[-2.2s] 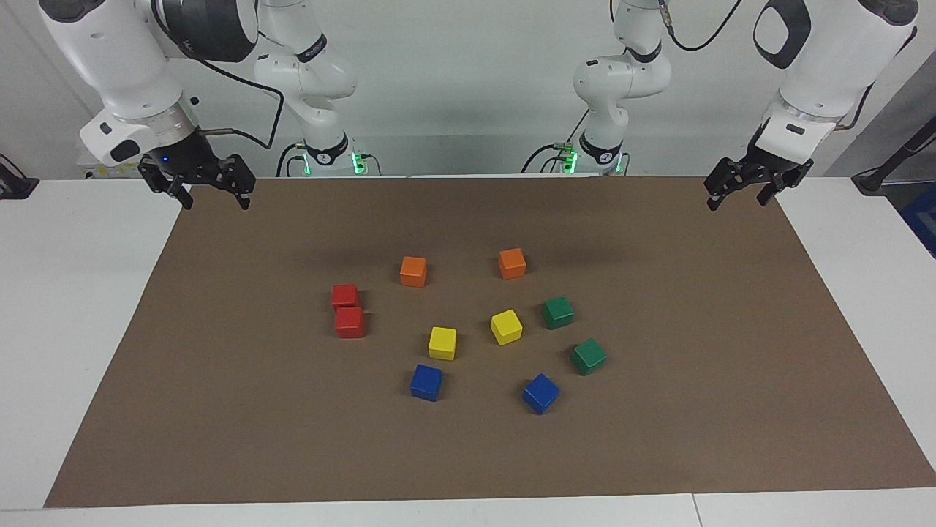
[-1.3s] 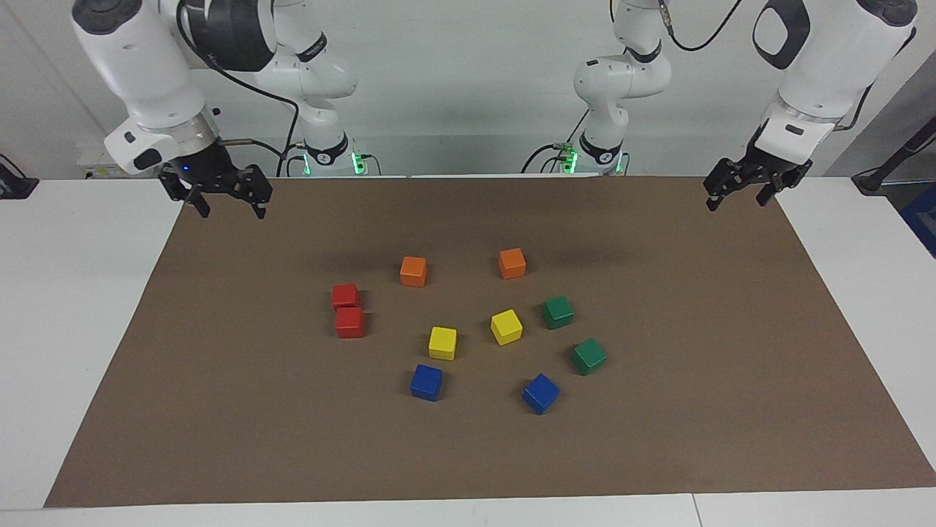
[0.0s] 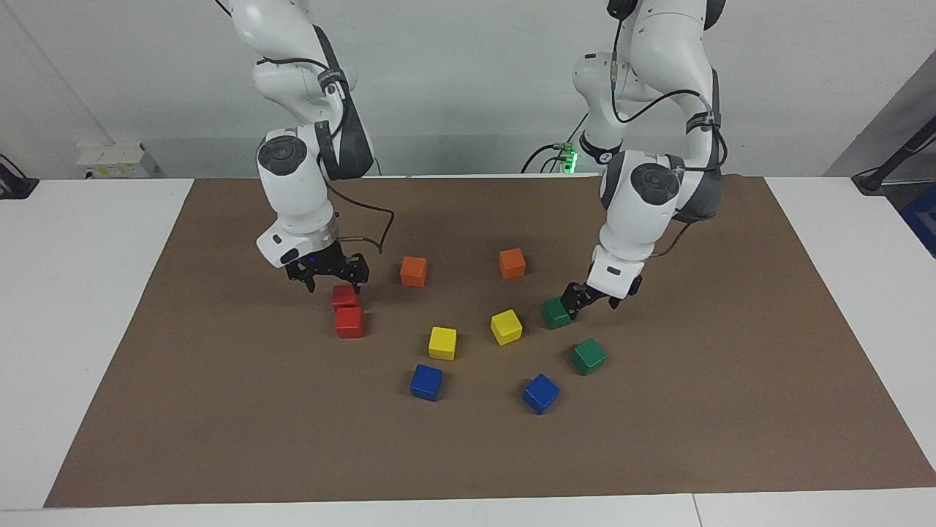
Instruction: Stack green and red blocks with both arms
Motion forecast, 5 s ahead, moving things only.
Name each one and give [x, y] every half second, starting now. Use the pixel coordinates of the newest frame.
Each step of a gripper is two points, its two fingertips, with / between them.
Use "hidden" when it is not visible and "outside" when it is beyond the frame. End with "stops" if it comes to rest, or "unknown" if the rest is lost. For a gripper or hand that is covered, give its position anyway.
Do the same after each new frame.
red block: [345, 299] [345, 299] [345, 299] [345, 298] [342, 298] [331, 300] [272, 305] [256, 312] stops
green block: [557, 312] [557, 312] [558, 313] [559, 313] [563, 313] [592, 314] [696, 293] [729, 290] stops
robot's left gripper: [575, 317]/[612, 307] [553, 329]/[589, 319] [544, 325]/[579, 315] [541, 326]/[573, 317] [546, 326]/[566, 320] [593, 322]/[613, 315] [707, 296]/[729, 293] [716, 298]/[737, 295] [713, 303]/[734, 302] [716, 303]/[737, 301] [714, 303]/[741, 302]
robot's right gripper: [314, 290]/[356, 292] [318, 300]/[359, 301] [321, 300]/[361, 301] [328, 295]/[367, 296] [334, 299]/[362, 299] [316, 300]/[339, 301] [244, 306]/[269, 305] [246, 312]/[270, 311] [245, 310]/[269, 309] [246, 309]/[270, 308] [235, 308]/[277, 306]

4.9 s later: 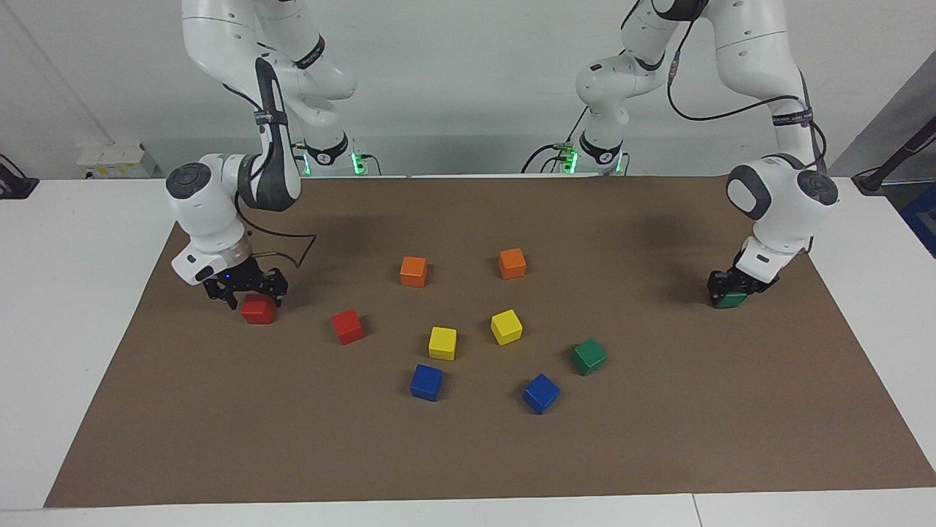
red block: [348, 326] [348, 326] [348, 326] [348, 326] [348, 326] [348, 327] [327, 325] [243, 307] [243, 303] stops
green block: [588, 356] [588, 356] [588, 356] [588, 356] [588, 356] [588, 356] [594, 353] [648, 336] [741, 297] [750, 288] [744, 286]
robot's left gripper: [715, 303]/[738, 302] [724, 302]/[762, 300] [645, 327]/[679, 312] [595, 363]/[622, 339] [591, 376]/[614, 349] [585, 381]/[608, 357] [585, 376]/[600, 361] [645, 359]/[662, 344] [727, 309]/[751, 305] [731, 299]/[755, 299] [727, 296]/[751, 296]
robot's right gripper: [236, 307]/[277, 305] [246, 307]/[292, 305] [321, 311]/[365, 308] [333, 323]/[375, 320] [330, 325]/[372, 322] [337, 327]/[369, 324] [300, 326]/[325, 326] [232, 305]/[258, 304] [236, 303]/[261, 302] stops

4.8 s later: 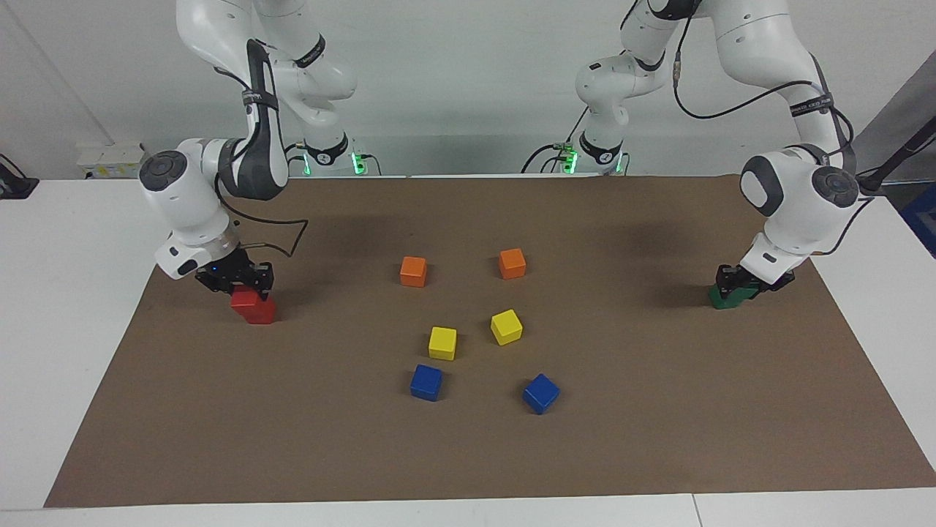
robot's left gripper: [725, 297]/[749, 297] [728, 296]/[750, 296] [727, 298]/[750, 297] [717, 294]/[751, 294] [723, 294]/[762, 294] [754, 272]/[798, 272] [763, 229]/[809, 228] [745, 215]/[790, 213] [732, 215]/[778, 213] [723, 220]/[769, 219] [724, 217]/[770, 216]
robot's right gripper: [240, 299]/[264, 298] [237, 298]/[261, 298] [237, 297]/[261, 297] [237, 297]/[261, 297] [238, 297]/[262, 297] [238, 297]/[263, 296] [238, 296]/[264, 296] [234, 295]/[268, 294] [232, 297]/[274, 297] [222, 257]/[270, 256] [204, 211]/[255, 210]

